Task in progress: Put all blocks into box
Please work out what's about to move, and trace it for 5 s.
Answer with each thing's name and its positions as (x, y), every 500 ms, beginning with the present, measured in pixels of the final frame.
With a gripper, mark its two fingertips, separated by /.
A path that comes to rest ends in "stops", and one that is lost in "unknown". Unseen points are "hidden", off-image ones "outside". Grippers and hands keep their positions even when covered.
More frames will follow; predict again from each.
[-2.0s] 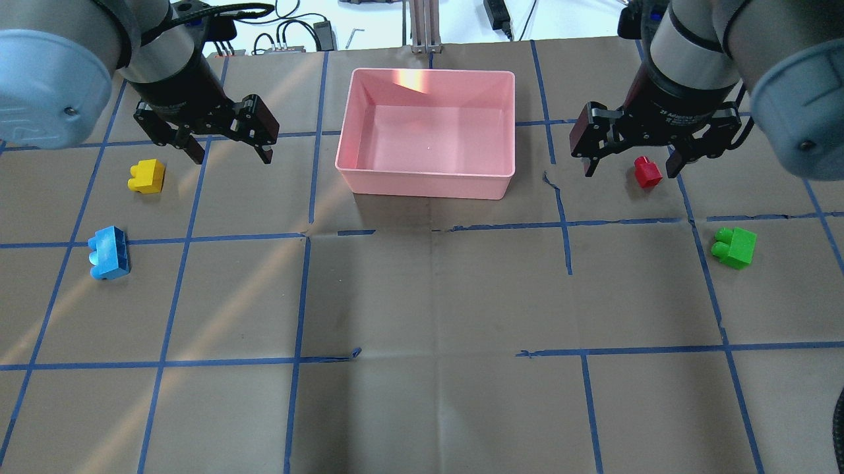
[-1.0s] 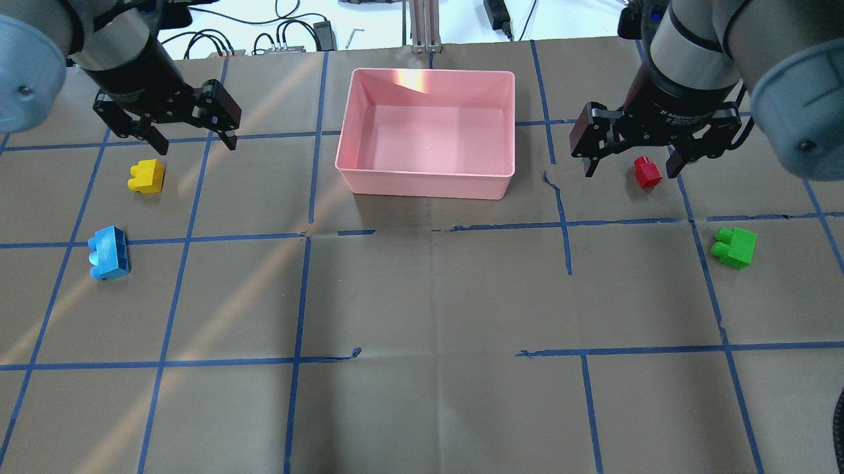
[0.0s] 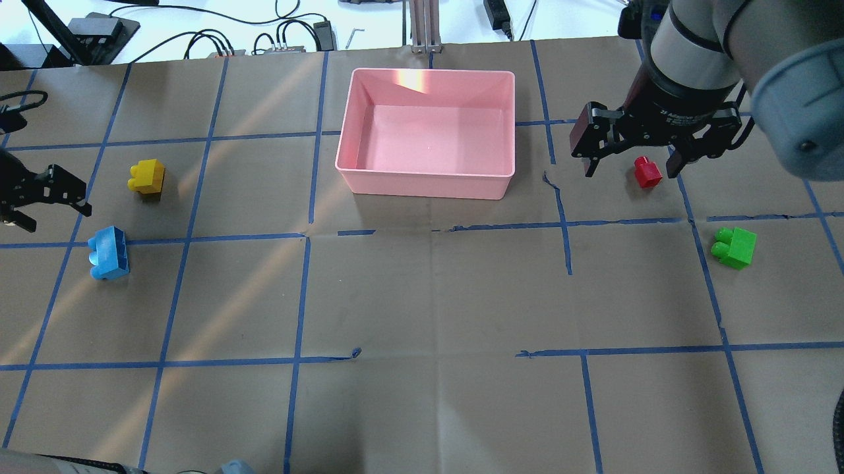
blue block: (108, 253) (108, 253) (109, 253) (110, 255) (112, 252) (109, 239) (127, 206) (192, 172) (273, 142) (355, 112) (375, 133)
robot's left gripper: (44, 228)/(94, 213) (61, 263)/(106, 252) (84, 259)/(126, 249) (92, 255)/(133, 246) (105, 257)/(132, 251) (113, 245)/(117, 244) (126, 221)/(129, 221) (198, 150)/(202, 150) (299, 123)/(303, 124) (356, 114)/(360, 114) (354, 114)/(378, 118)
robot's right gripper: (590, 171)/(665, 172) (591, 171)/(666, 172) (591, 171)/(666, 172) (591, 173)/(665, 174) (591, 174)/(665, 176) (591, 172)/(665, 174) (605, 165)/(677, 159) (663, 151)/(727, 131) (689, 114)/(743, 92) (667, 113)/(714, 98) (640, 152)/(684, 142)

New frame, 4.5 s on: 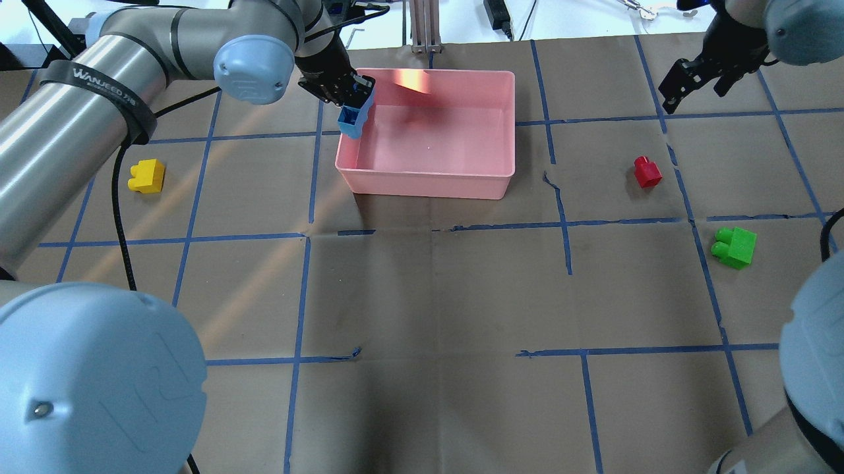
blue block: (355, 112) (375, 133) (396, 154) stops
yellow block: (146, 176) (146, 176) (146, 176) (146, 176) (146, 176) (146, 176) (146, 176) (145, 175) (141, 172) (163, 147) (256, 104)
red block: (646, 172) (646, 172) (646, 172) (649, 174) (650, 169) (605, 145) (559, 121) (521, 117) (498, 151) (487, 161) (485, 161)
robot's left gripper: (356, 114)/(360, 114) (354, 114)/(378, 118) (302, 103)/(346, 109) (181, 131)/(226, 126) (126, 177)/(168, 173) (128, 188)/(168, 185) (128, 189)/(164, 187) (132, 189)/(164, 188) (133, 186)/(159, 185) (142, 165)/(169, 166) (251, 112)/(278, 120)
robot's right gripper: (667, 113)/(714, 98) (640, 152)/(684, 142) (629, 180)/(671, 172) (633, 182)/(662, 177) (645, 166)/(661, 163) (648, 121)/(667, 118) (544, 109)/(564, 110) (465, 152)/(482, 154) (458, 140)/(490, 144) (515, 104)/(566, 107) (639, 112)/(692, 105)

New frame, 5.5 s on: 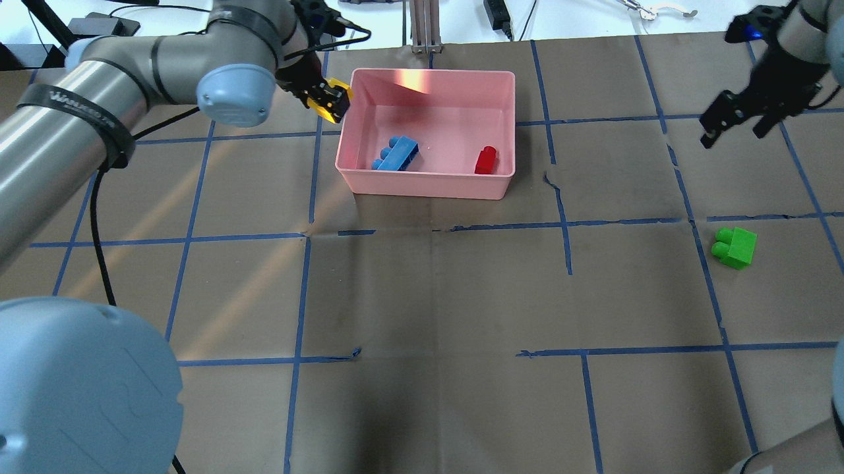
yellow block: (330, 100) (417, 137) (430, 165) stops
green block: (735, 246) (735, 246) (735, 246) (735, 246) (734, 245) (734, 243) (717, 211) (694, 164) (670, 117) (597, 113) (525, 109)
robot's left gripper: (353, 118)/(378, 132) (399, 137)/(422, 153) (391, 126)/(426, 149) (336, 108)/(377, 128) (279, 114)/(328, 130) (232, 140)/(292, 148) (208, 156)/(271, 159) (199, 163)/(264, 162) (197, 163)/(262, 161) stops
robot's right gripper: (740, 176)/(788, 165) (745, 225)/(779, 200) (744, 250)/(755, 212) (733, 255)/(742, 216) (730, 259)/(738, 221) (729, 258)/(740, 224) (735, 242)/(747, 216) (715, 178)/(739, 155) (607, 99)/(641, 86) (489, 72)/(523, 68) (468, 104)/(499, 103)

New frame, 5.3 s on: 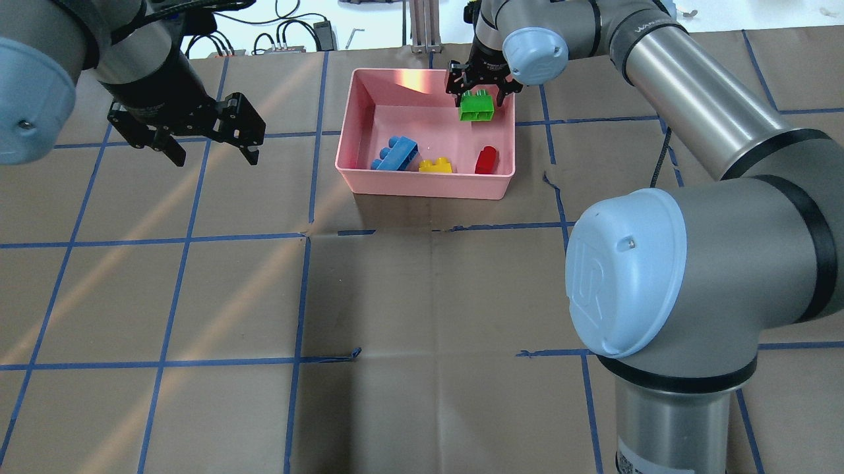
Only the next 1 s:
robot's right gripper: (461, 102)/(498, 102) (468, 92)/(516, 93) (523, 97)/(580, 95)

